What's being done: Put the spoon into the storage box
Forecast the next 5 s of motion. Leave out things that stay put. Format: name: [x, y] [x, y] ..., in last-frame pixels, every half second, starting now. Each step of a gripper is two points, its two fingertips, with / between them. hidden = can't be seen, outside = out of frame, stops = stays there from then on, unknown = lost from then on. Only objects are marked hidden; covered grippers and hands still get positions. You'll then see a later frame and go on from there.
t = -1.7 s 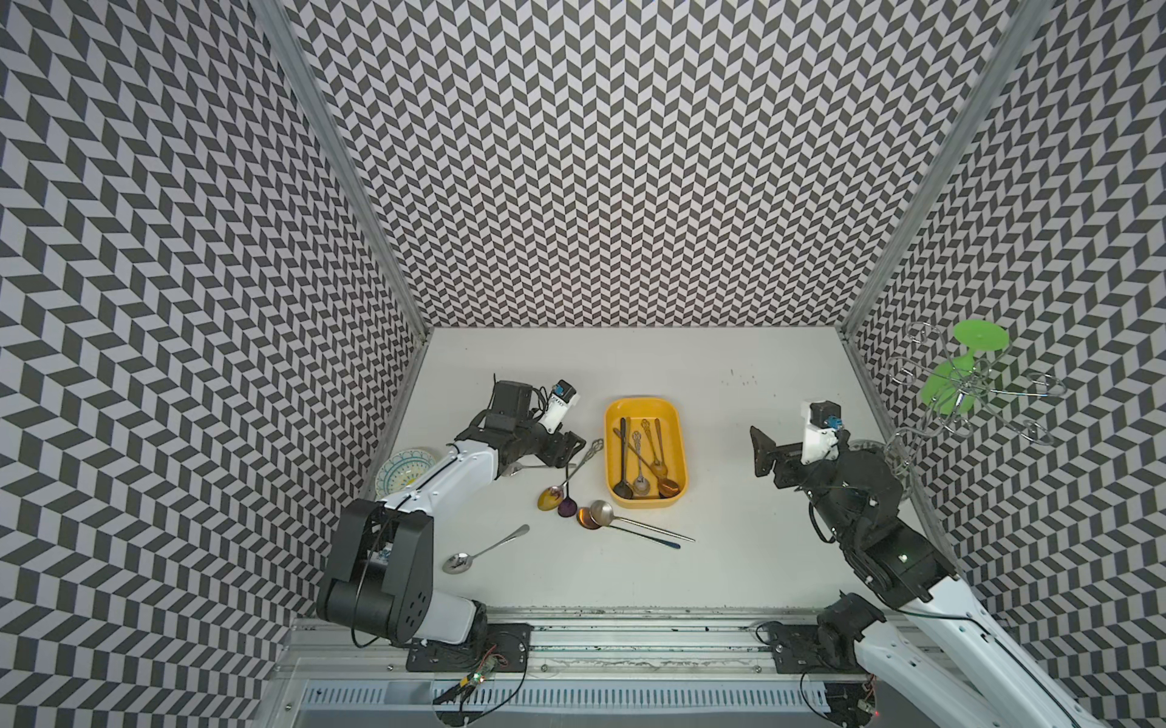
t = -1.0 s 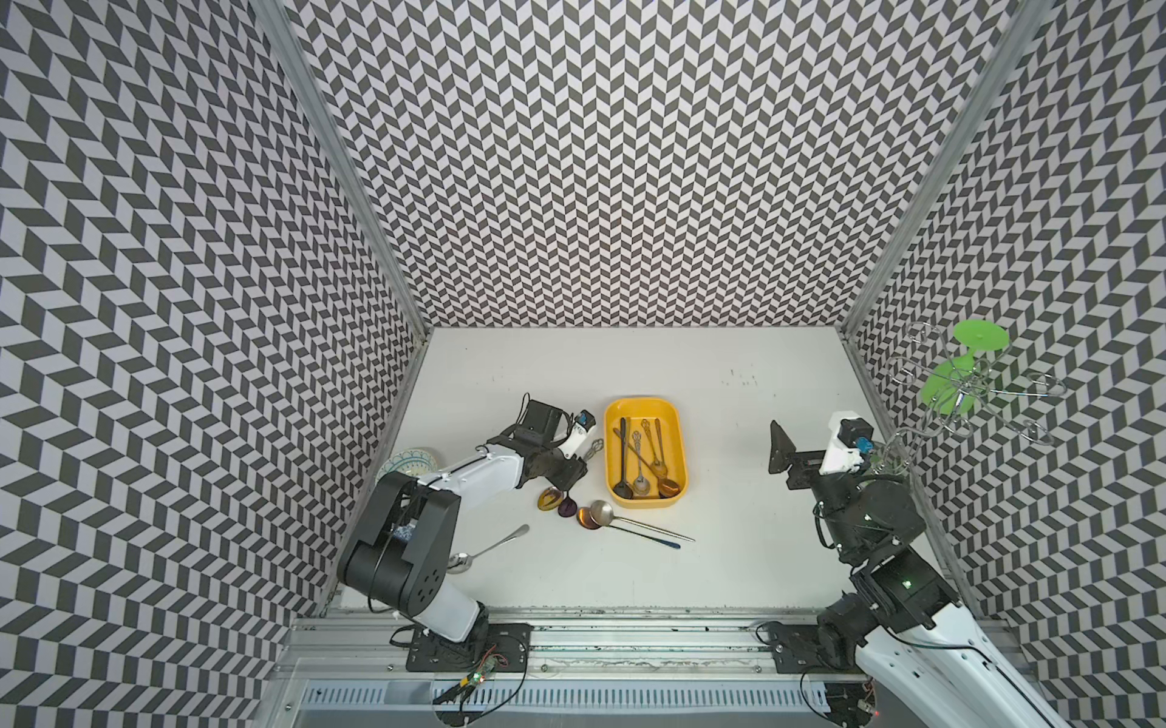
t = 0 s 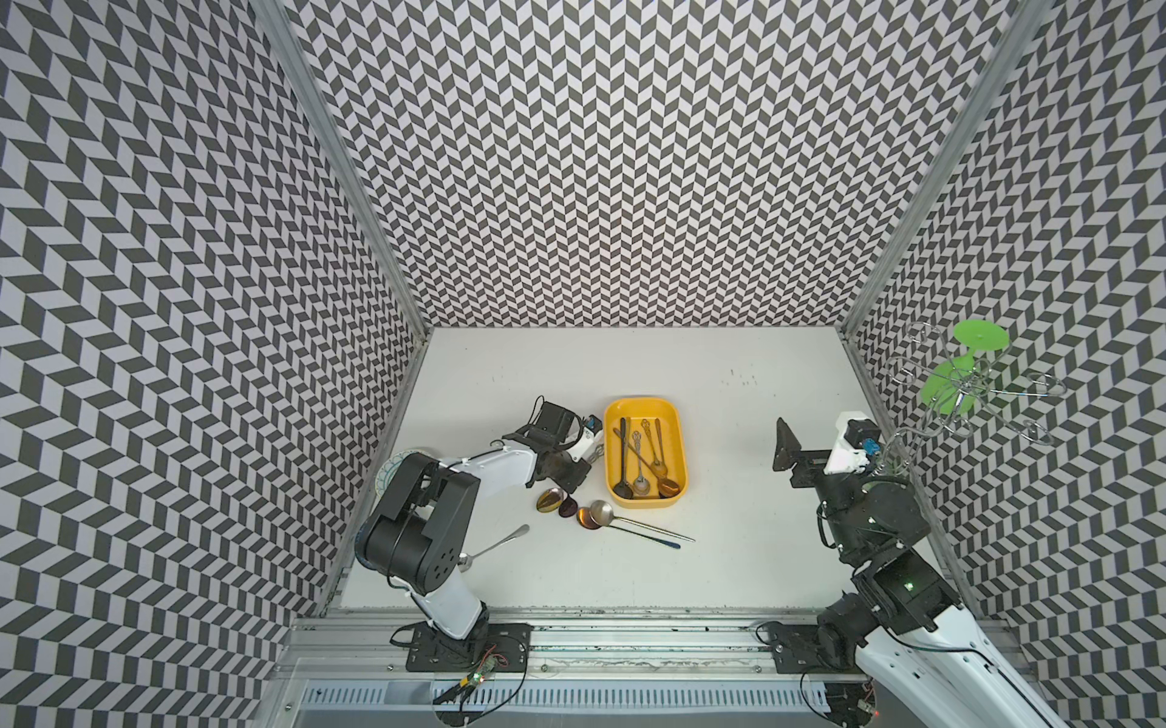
gold spoon with ornate handle: [567, 480] [565, 464] [572, 456] [598, 436] [607, 433] [627, 442] [632, 454] stops
robot's left gripper: [582, 471]/[583, 472] [572, 459]/[574, 460] [579, 443]/[581, 444] [603, 424]/[605, 423] [609, 422]/[610, 421] [628, 427]/[629, 426] [621, 426]/[637, 416] [606, 401]/[633, 399] [567, 399]/[600, 409] [550, 415]/[583, 434] [572, 459]/[595, 478]
robot's right gripper: [778, 420]/[835, 418] [778, 420]/[835, 418] [776, 420]/[833, 418] [774, 420]/[831, 418] [773, 421]/[831, 418] [773, 421]/[829, 418] [765, 424]/[821, 418] [756, 428]/[810, 418] [756, 428]/[809, 418] [728, 432]/[774, 412] [713, 447]/[756, 421]

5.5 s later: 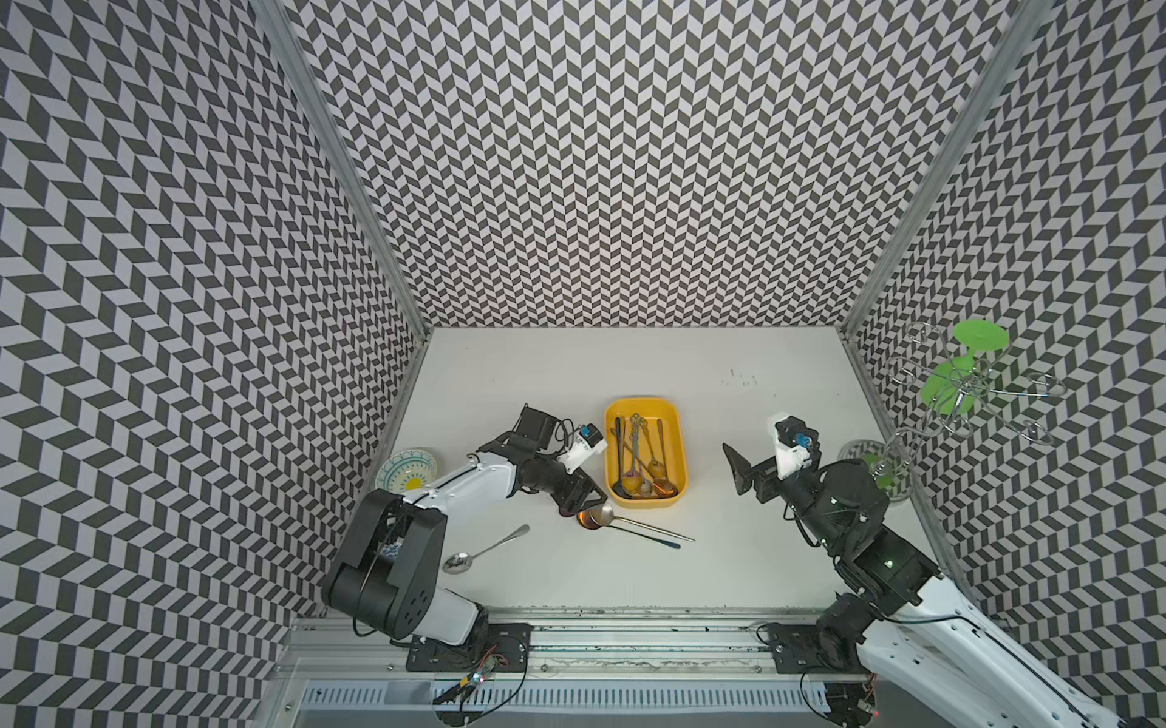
long silver spoon with round bowl: [634, 521] [634, 521] [638, 522] [639, 533] [635, 518] [627, 480] [613, 437] [580, 388] [565, 377] stops
robot's left gripper: [590, 482]/[606, 500] [594, 503]/[606, 524] [600, 511]/[605, 519] [605, 514]/[606, 516] [605, 512]/[605, 514] [600, 491]/[600, 492] [574, 435]/[575, 436] [552, 419]/[553, 419] stops
robot's right gripper: [724, 445]/[772, 421] [727, 443]/[777, 420] [727, 443]/[776, 420] [727, 444]/[776, 420] [722, 446]/[769, 422] [712, 397]/[761, 378] [696, 366]/[739, 355] [658, 365]/[683, 360] [604, 384]/[625, 384] [567, 371]/[582, 372] [563, 368]/[567, 369]

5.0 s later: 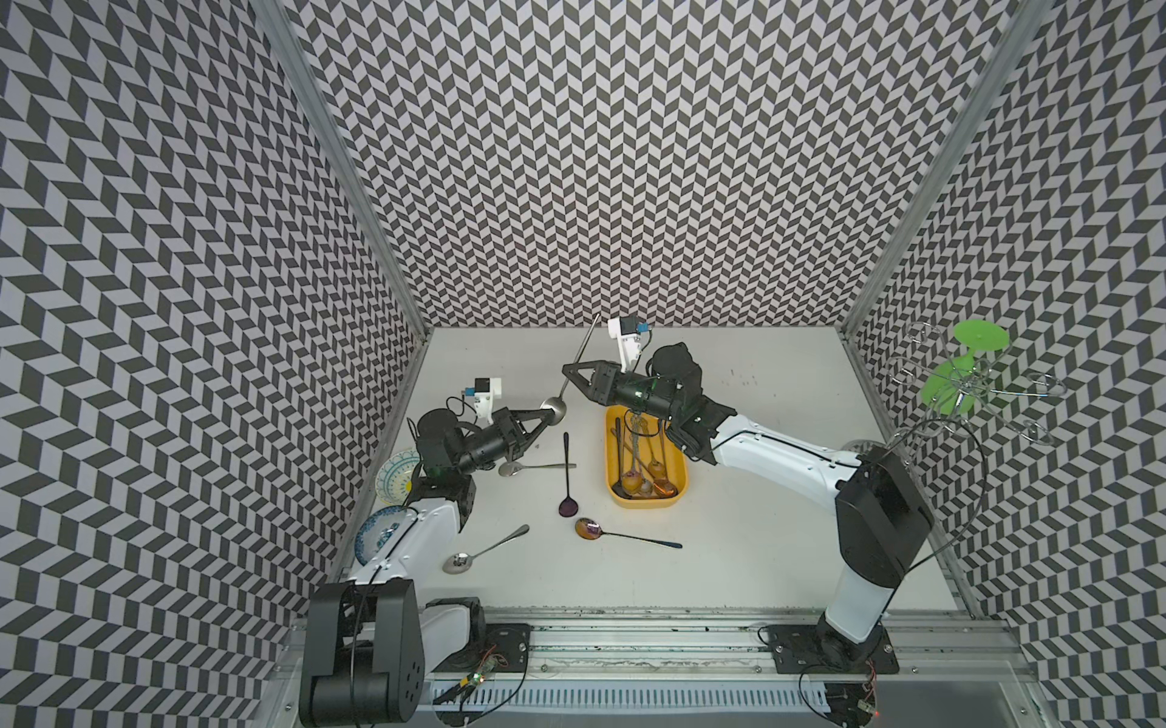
long silver spoon with round bowl: [567, 377] [576, 378] [617, 386] [650, 406] [643, 433] [629, 445] stops
silver tablespoon: [483, 551] [483, 551] [483, 551] [483, 551] [483, 551] [483, 551] [483, 551] [483, 551] [483, 551] [493, 543] [512, 527]
robot's left gripper: [553, 414]/[553, 413] [551, 417]/[554, 409] [535, 414]/[549, 408] [519, 399]/[544, 405] [509, 420]/[536, 449] [491, 466]/[511, 502] [482, 505]/[495, 540] [473, 527]/[483, 562] [476, 547]/[480, 567] [483, 553]/[483, 553] [514, 524]/[514, 525]
robot's right gripper: [562, 368]/[568, 369] [571, 371]/[573, 371] [618, 373]/[620, 373] [647, 401]/[649, 400] [639, 426]/[641, 425] [629, 433]/[641, 432] [652, 403]/[676, 396] [699, 414]/[737, 400] [738, 421]/[790, 410] [754, 418]/[808, 411] [759, 416]/[815, 411]

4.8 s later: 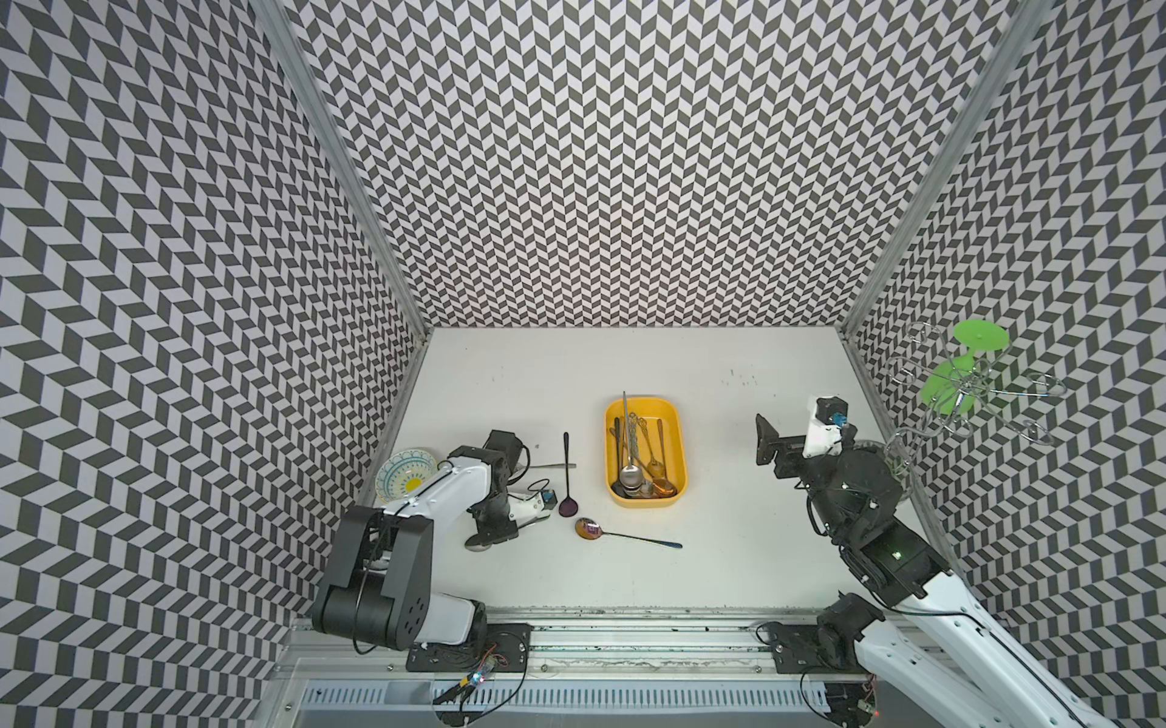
silver tablespoon: [507, 531] [523, 517] [530, 510] [528, 511] [528, 511] [527, 514] [525, 517] [539, 493] [569, 436] [599, 380] [605, 408]
robot's left gripper: [501, 537]/[501, 537] [526, 502]/[528, 512] [504, 500]/[517, 526] [492, 502]/[509, 521] [498, 511]/[508, 523] [500, 519]/[505, 525] [502, 526]/[503, 527] [501, 494]/[501, 495] [529, 418]/[529, 418] [580, 402]/[581, 402] [593, 435]/[594, 435]

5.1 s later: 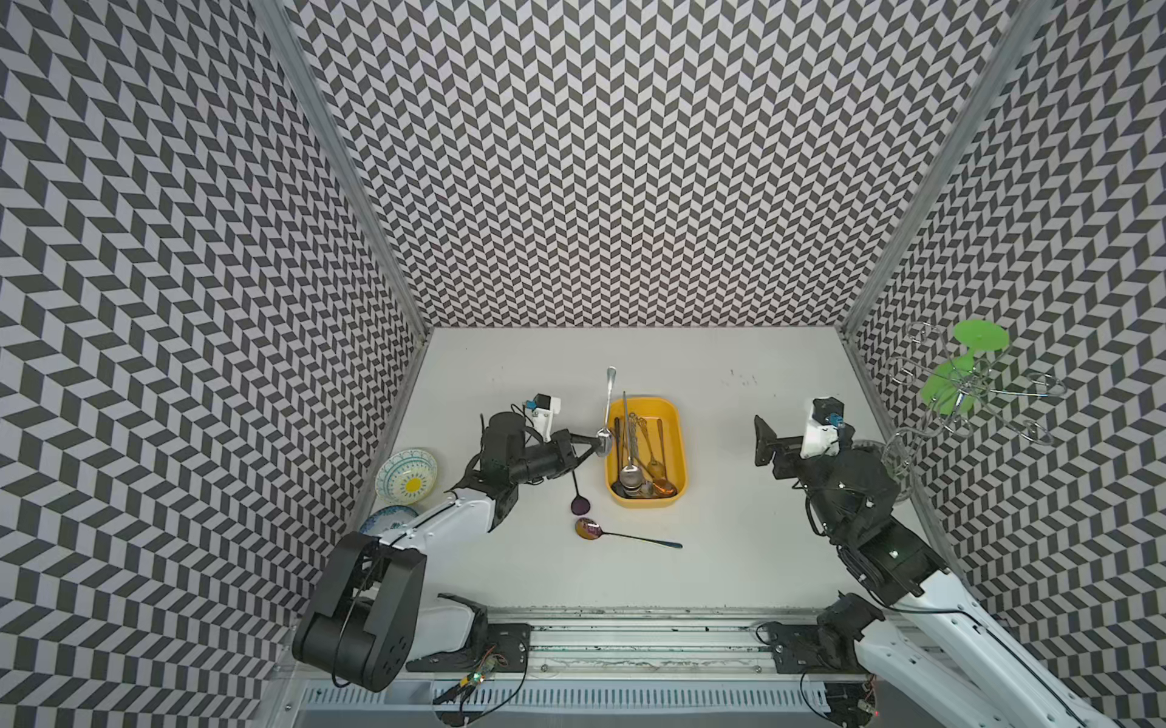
silver tablespoon: [607, 413] [617, 437] [625, 451] stops
robot's left gripper: [598, 442]/[599, 441] [611, 463]/[612, 463] [612, 464]/[624, 451] [582, 421]/[599, 413] [534, 401]/[563, 407] [512, 397]/[545, 405] stops
robot's right gripper: [756, 418]/[812, 411] [755, 418]/[810, 412] [756, 418]/[810, 412] [719, 426]/[762, 413] [651, 425]/[686, 412] [617, 423]/[643, 415] [615, 422]/[630, 418] [625, 418]/[626, 418] [629, 436]/[639, 434] [608, 407]/[623, 405] [618, 421]/[621, 421]

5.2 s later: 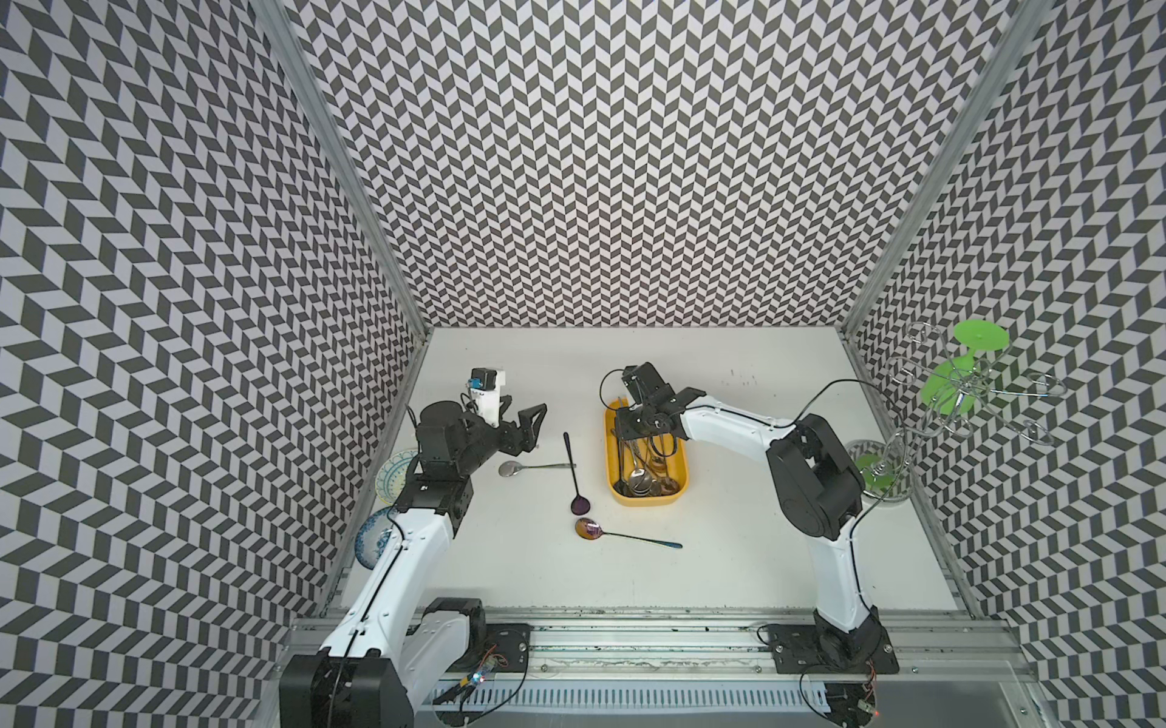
dark purple spoon: [574, 479] [574, 479] [574, 479] [574, 479] [574, 479] [574, 479] [575, 479] [579, 479] [579, 477] [582, 461] [590, 437]
robot's left gripper: [510, 398]/[544, 407] [513, 400]/[546, 409] [539, 421]/[565, 427] [559, 440]/[578, 441] [565, 470]/[581, 468] [561, 482]/[578, 481] [574, 476]/[586, 476] [582, 474]/[583, 474] [579, 473]/[580, 473] [579, 465]/[579, 465] [597, 424]/[597, 424]
robot's right gripper: [621, 425]/[624, 424] [619, 432]/[636, 430] [638, 407]/[661, 405] [696, 404]/[732, 400] [729, 425]/[777, 416] [751, 427]/[806, 420] stops

